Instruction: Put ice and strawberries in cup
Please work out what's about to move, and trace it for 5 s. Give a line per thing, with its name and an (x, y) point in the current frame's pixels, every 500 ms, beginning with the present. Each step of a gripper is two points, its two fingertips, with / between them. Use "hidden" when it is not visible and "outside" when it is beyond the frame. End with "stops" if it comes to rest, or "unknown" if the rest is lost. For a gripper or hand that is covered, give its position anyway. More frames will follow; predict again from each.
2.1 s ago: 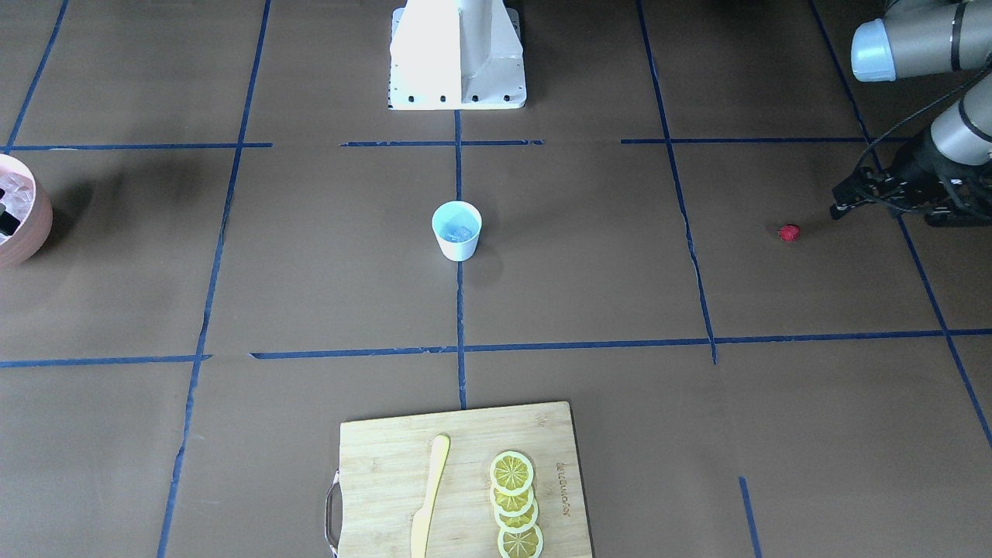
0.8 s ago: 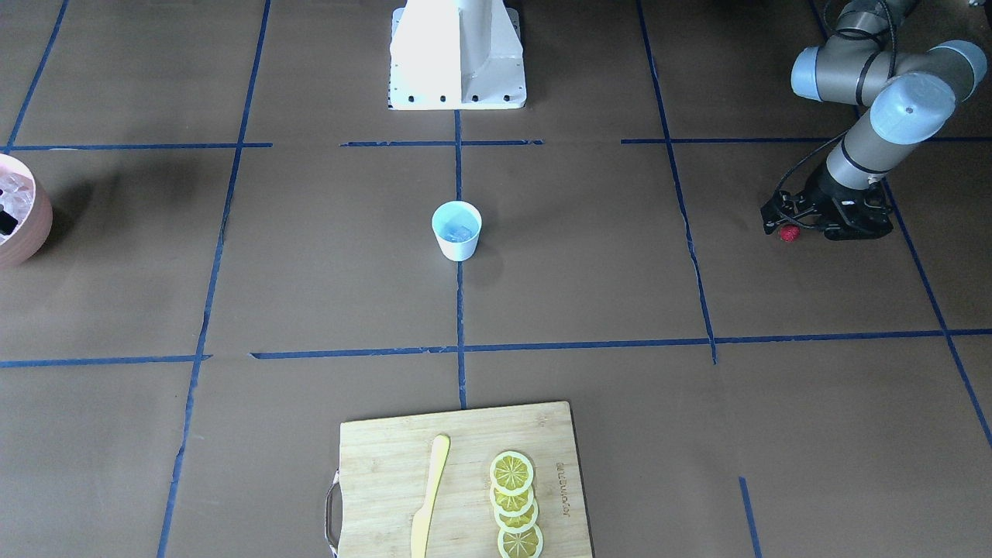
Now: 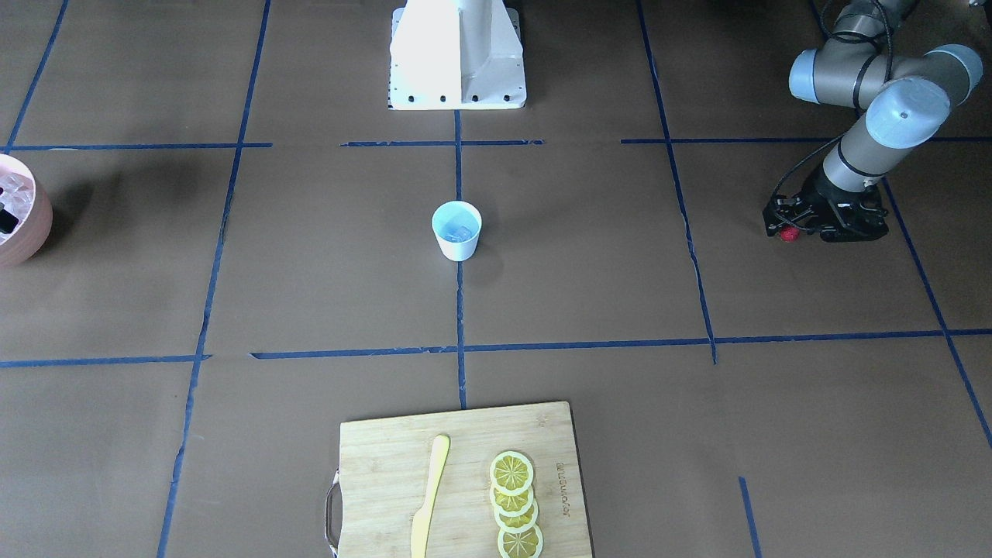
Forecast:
red strawberry: (789, 233) (744, 228) (698, 224) (617, 217) (496, 207) (468, 216) (464, 231) stops
right gripper: (772, 234)/(804, 231) (729, 228)/(757, 227) (686, 222)/(709, 224) (607, 214)/(626, 217) (488, 204)/(505, 208) (465, 206)/(494, 214) (466, 213)/(510, 225) (568, 209)/(618, 219) (751, 198)/(802, 199) (930, 188)/(980, 180) outside

